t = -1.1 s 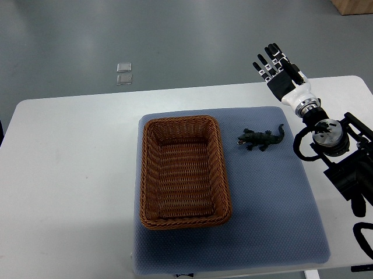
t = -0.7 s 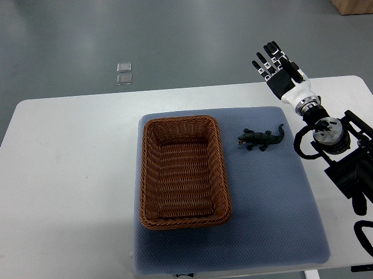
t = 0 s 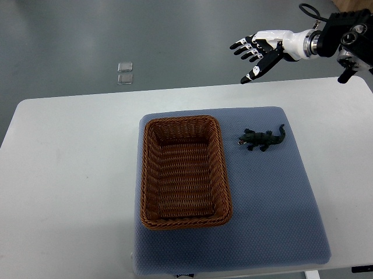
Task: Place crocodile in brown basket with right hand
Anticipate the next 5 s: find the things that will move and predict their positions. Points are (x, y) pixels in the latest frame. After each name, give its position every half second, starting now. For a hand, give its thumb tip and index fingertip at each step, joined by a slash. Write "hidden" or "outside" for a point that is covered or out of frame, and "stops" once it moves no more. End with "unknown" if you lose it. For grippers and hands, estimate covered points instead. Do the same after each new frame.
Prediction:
dark green toy crocodile: (262, 138) (262, 138) (262, 138) (262, 138) (261, 139) (261, 138) (263, 127) (255, 103) (198, 118) (171, 136) (172, 154)
black and white robot hand: (242, 82)/(231, 48) (259, 111)/(235, 84) (263, 138)/(237, 116) (264, 146)/(243, 125) (265, 147)/(246, 132) (264, 147)/(247, 132) (264, 135)/(250, 122) (259, 110)/(243, 98) (204, 125)/(187, 112) (177, 143)/(160, 129) (178, 152)/(163, 138)

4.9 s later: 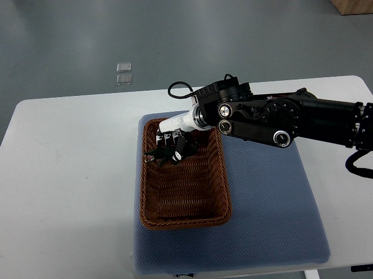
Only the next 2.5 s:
dark green toy crocodile: (171, 153) (173, 156) (176, 160) (177, 162) stops
black and white robot hand: (175, 160)/(159, 146) (190, 121)/(181, 104) (205, 81)/(204, 61) (229, 44)/(238, 29) (273, 44)/(270, 41) (276, 47)/(273, 44)

